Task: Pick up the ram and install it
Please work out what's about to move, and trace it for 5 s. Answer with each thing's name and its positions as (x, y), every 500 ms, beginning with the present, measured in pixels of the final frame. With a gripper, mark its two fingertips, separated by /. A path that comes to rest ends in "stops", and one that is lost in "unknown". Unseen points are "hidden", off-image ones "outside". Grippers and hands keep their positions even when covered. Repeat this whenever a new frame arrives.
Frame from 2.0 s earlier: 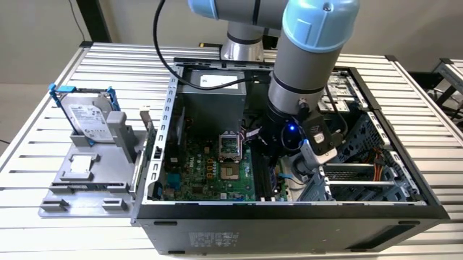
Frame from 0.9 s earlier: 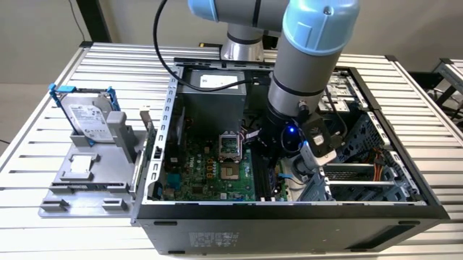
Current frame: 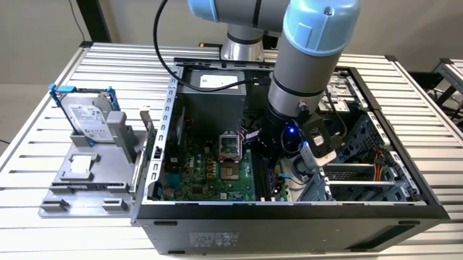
gripper: (270, 165)/(270, 165) (270, 165)/(270, 165) (270, 165)/(270, 165) (269, 166)/(269, 166) (278, 165)/(262, 165) (291, 162)/(251, 161) (294, 156)/(252, 155) (296, 153)/(253, 152) (273, 156)/(273, 156) stops

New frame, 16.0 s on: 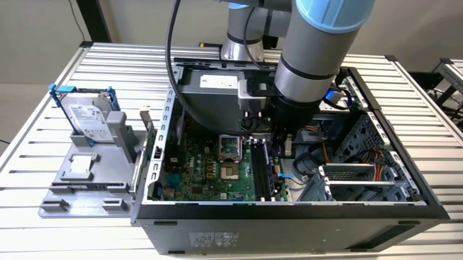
gripper: (273, 154)/(273, 154) (272, 156)/(272, 156) (273, 158)/(273, 158) (272, 160)/(272, 160) (271, 163)/(271, 163) (270, 164)/(270, 164) (273, 158)/(273, 158) (275, 152)/(275, 152) (278, 145)/(278, 145) (279, 141)/(279, 141) (279, 141)/(279, 141)

